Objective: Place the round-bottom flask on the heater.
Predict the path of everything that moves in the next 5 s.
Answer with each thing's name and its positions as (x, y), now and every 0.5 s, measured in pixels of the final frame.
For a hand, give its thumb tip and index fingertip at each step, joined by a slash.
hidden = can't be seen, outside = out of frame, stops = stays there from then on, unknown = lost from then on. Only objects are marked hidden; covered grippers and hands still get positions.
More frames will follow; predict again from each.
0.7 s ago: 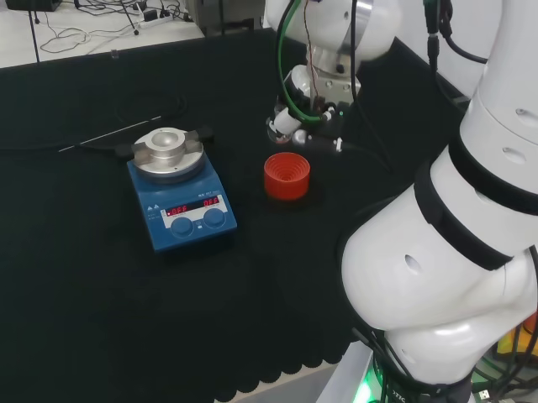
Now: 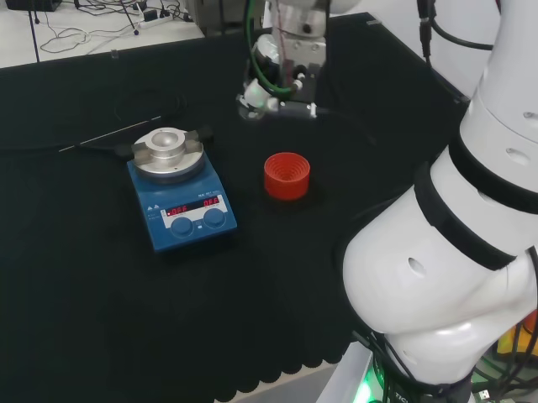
clear glass round-bottom flask: (250, 107) (205, 103) (170, 110) (141, 124) (155, 126) (162, 127) (161, 128) (163, 132) (165, 135) stops
five-fingered robot hand: (243, 103)/(250, 92) (197, 100)/(203, 87) (161, 106)/(166, 94) (132, 119)/(137, 108) (145, 121)/(150, 110) (153, 122)/(158, 111) (153, 122)/(157, 112) (155, 125)/(159, 115) (155, 127)/(161, 116) (151, 124)/(161, 114) (149, 121)/(161, 111)

